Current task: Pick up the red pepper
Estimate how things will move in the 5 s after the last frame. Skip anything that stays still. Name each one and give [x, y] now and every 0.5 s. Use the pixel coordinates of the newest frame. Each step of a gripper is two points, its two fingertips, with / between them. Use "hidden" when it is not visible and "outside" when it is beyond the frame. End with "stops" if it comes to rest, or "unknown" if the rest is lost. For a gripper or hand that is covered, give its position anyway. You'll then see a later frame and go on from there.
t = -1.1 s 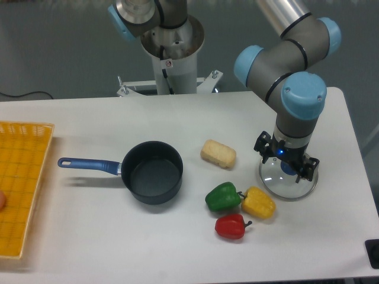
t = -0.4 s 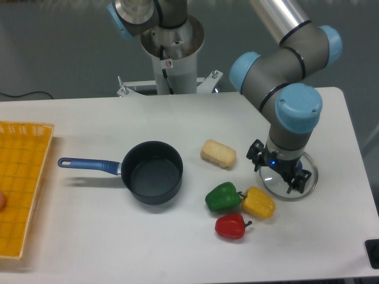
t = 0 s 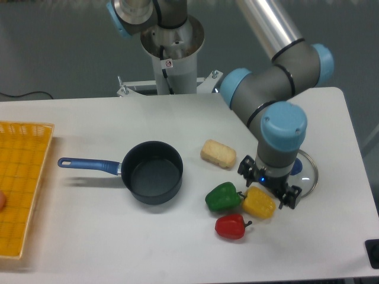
gripper: [281, 203]/[251, 183] [265, 228]/[237, 207] [265, 238]/[239, 214] [271, 247]/[255, 217] [262, 243]/[249, 212] [253, 238]/[242, 208] [253, 239]/[242, 209] [253, 241]/[242, 211] [251, 244]/[241, 214] [251, 245]/[241, 216] [251, 245]/[242, 218]

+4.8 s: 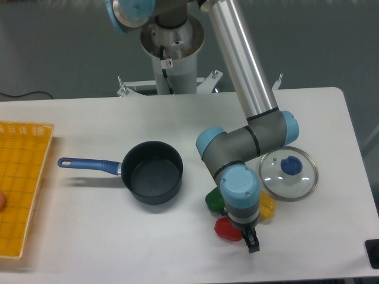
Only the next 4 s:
red pepper: [230, 229] [229, 231] [228, 232] [227, 233] [227, 230] [226, 228] [226, 228] [222, 219] [209, 201]
gripper: [251, 244]/[241, 217] [250, 243]/[242, 220] [249, 241]/[243, 222] [251, 237]/[246, 223] [251, 236]/[246, 224] [248, 230]/[248, 228] [248, 229]/[248, 229] [247, 220]/[247, 220] [232, 199]/[232, 199]

